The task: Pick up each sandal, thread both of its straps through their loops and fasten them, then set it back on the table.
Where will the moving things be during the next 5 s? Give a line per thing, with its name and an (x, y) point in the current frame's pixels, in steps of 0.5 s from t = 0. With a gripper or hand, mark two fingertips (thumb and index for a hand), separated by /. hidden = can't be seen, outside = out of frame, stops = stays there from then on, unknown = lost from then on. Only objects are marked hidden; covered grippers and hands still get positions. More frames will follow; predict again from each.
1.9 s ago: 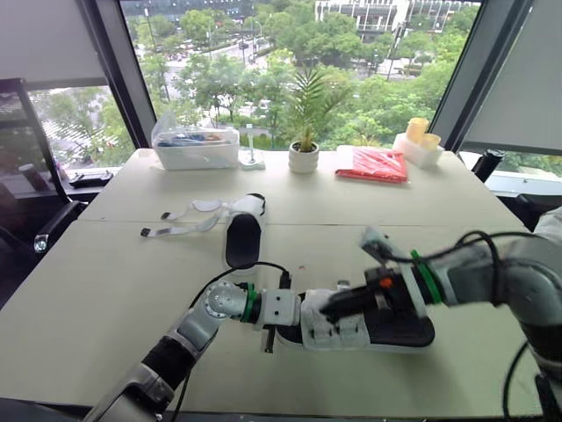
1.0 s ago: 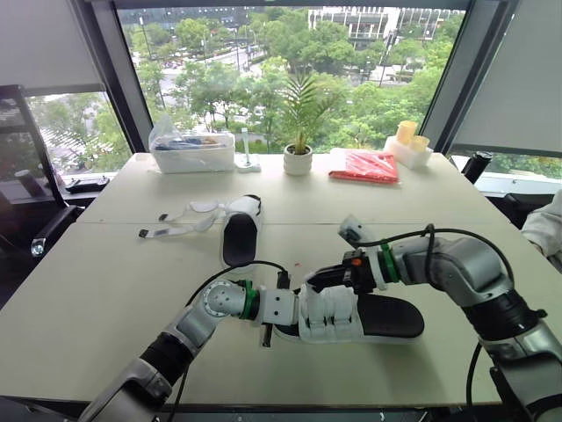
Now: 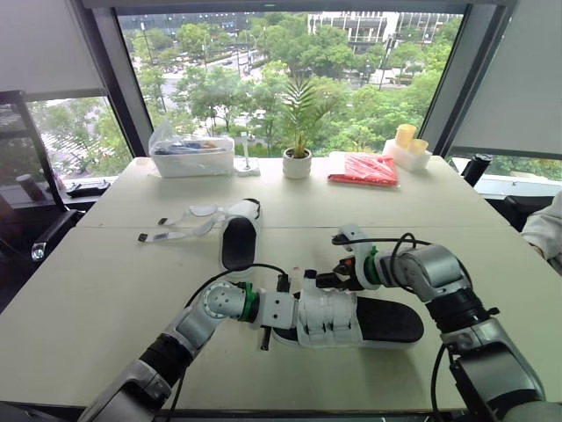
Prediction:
white strap sandal: (348, 320) (348, 320) (348, 320) (348, 320) (348, 320) (348, 320) (346, 320) (343, 320) (338, 316) (332, 312) (327, 308)
white strap sandal: (238, 234) (238, 234) (238, 234) (238, 234) (238, 234) (238, 234) (236, 234) (230, 234) (225, 232) (219, 229) (213, 226)
left gripper: (324, 317)/(324, 323) (324, 317)/(324, 323) (324, 317)/(324, 323) (324, 317)/(324, 323) (324, 318)/(324, 323) (324, 319)/(324, 324) (323, 319)/(323, 325) (318, 320)/(318, 325) (299, 307)/(299, 311) (278, 290)/(278, 294) (256, 273)/(256, 276)
right gripper: (313, 277)/(313, 283) (312, 257)/(313, 260) (302, 274)/(304, 280) (298, 275)/(297, 280) (303, 267)/(302, 274) (315, 267)/(312, 275) (341, 267)/(333, 280) (367, 250)/(361, 272) (351, 259)/(348, 277) (324, 273)/(323, 286) (297, 288)/(299, 295)

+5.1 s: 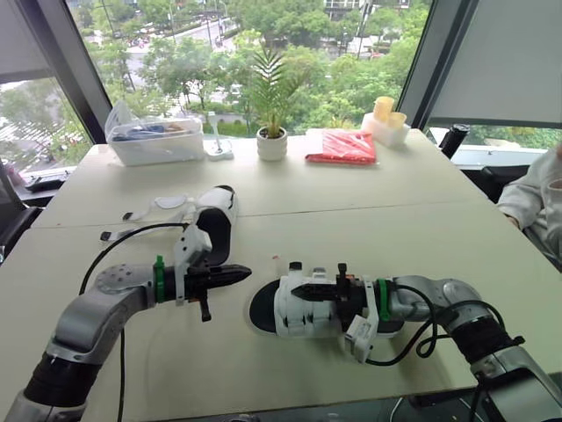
white strap sandal: (326, 307) (353, 231) (373, 231) (374, 233) (376, 234) (382, 235) (382, 235) (382, 235) (382, 235) (382, 235) (375, 233)
white strap sandal: (212, 225) (212, 225) (212, 225) (212, 225) (215, 225) (221, 226) (223, 226) (239, 228) (276, 280) (285, 312) (282, 318)
left gripper: (251, 270)/(251, 273) (249, 267)/(249, 270) (250, 263)/(250, 266) (250, 257)/(250, 260) (239, 231)/(240, 238) (231, 205)/(234, 216) (233, 202)/(235, 209) (250, 203)/(252, 207) (293, 255)/(292, 260) (306, 291)/(304, 295) (281, 286)/(268, 318)
right gripper: (292, 291)/(294, 296) (335, 199)/(333, 207) (363, 199)/(362, 206) (366, 202)/(361, 215) (353, 261)/(338, 291) (346, 252)/(328, 280) (347, 248)/(327, 276) (349, 246)/(328, 273) (382, 216)/(359, 238) (388, 212)/(363, 233) (384, 214)/(359, 235)

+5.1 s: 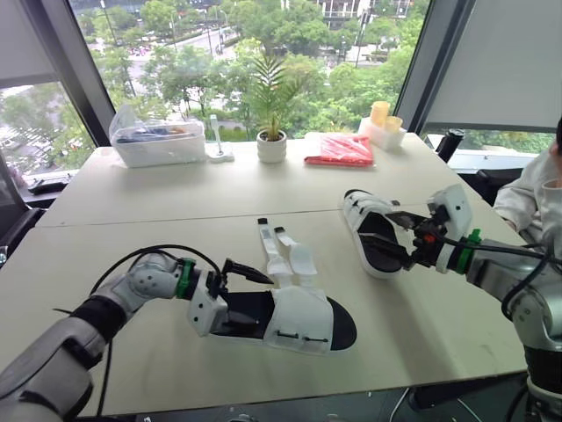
left gripper: (274, 283)/(259, 323) (271, 293)/(262, 318) (268, 302)/(265, 312) (267, 294)/(266, 298) (267, 275)/(266, 279) (268, 257)/(268, 261) (276, 245)/(275, 251) (283, 234)/(282, 240) (288, 223)/(287, 230) (285, 217)/(285, 222) (282, 246)/(275, 256)
right gripper: (384, 215)/(358, 235) (376, 222)/(353, 244) (368, 230)/(348, 254) (353, 255)/(339, 275) (335, 292)/(328, 304) (319, 322)/(319, 327) (318, 322)/(318, 327) (316, 322)/(316, 328) stops
human hand: (559, 153)/(559, 142) (557, 155)/(556, 147) (555, 157)/(553, 151) (555, 168)/(554, 167) (556, 184)/(558, 190) (555, 199)/(558, 211) (543, 212)/(544, 222) (531, 225)/(530, 234) (521, 235)/(519, 242) stops

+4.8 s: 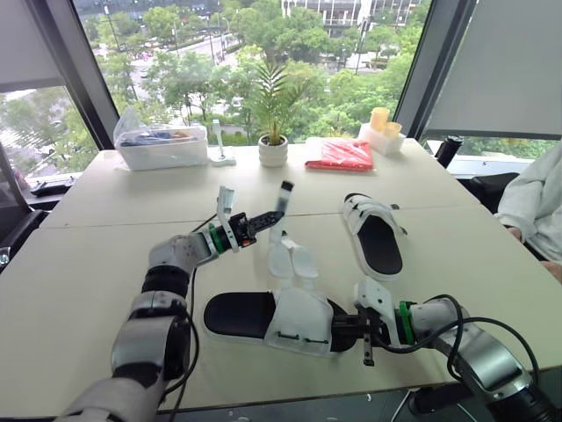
left gripper: (283, 213)/(283, 216) (280, 295)/(264, 315) (278, 363)/(252, 394) (278, 373)/(264, 391) (278, 383)/(277, 388) (292, 314)/(291, 317) (299, 274)/(299, 277) (297, 288)/(296, 291) (300, 290)/(299, 293) (300, 289)/(299, 292) (299, 296)/(298, 298)

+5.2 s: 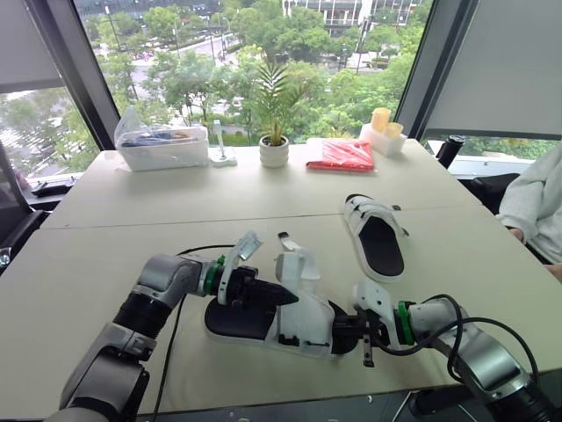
white strap sandal: (283, 321) (283, 321) (283, 321) (283, 321) (284, 321) (284, 321) (287, 322) (293, 316) (314, 282) (298, 296) (281, 310)
left gripper: (299, 298)/(298, 301) (300, 328)/(299, 331) (290, 336)/(289, 360) (280, 345)/(279, 389) (283, 363)/(281, 391) (286, 381)/(283, 393) (300, 366)/(297, 373) (314, 335)/(312, 341) (321, 272)/(320, 279) (310, 295)/(309, 305) (300, 317)/(298, 331)
right gripper: (313, 324)/(313, 329) (313, 324)/(313, 329) (313, 324)/(313, 329) (313, 324)/(313, 329) (314, 324)/(314, 329) (314, 324)/(314, 329) (317, 324)/(317, 330) (320, 325)/(320, 330) (320, 324)/(320, 330) (316, 314)/(316, 319) (312, 303)/(312, 309)
human hand: (522, 235)/(520, 243) (522, 235)/(520, 243) (523, 234)/(520, 242) (523, 234)/(521, 242) (525, 235)/(523, 243) (527, 235)/(525, 243) (530, 236)/(528, 244) stops

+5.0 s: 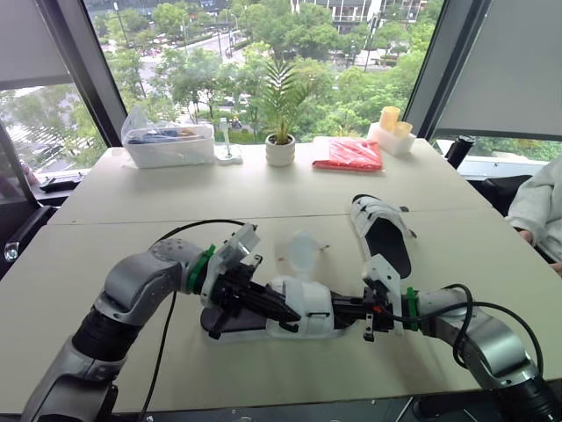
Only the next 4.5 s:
white strap sandal: (281, 310) (276, 313) (275, 313) (275, 312) (275, 311) (275, 311) (268, 320) (263, 326) stops
left gripper: (300, 317)/(298, 331) (301, 333)/(298, 345) (302, 309)/(300, 322) (294, 279)/(298, 291) (280, 249)/(291, 260) (258, 280)/(258, 285) (262, 314)/(260, 320) (253, 320)/(251, 326) (254, 274)/(260, 287) (270, 261)/(275, 272)
right gripper: (312, 303)/(312, 309) (299, 327)/(299, 332) (295, 331)/(295, 337) (295, 331)/(295, 337) (295, 331)/(295, 337) (297, 332)/(297, 337) (299, 329)/(299, 334) stops

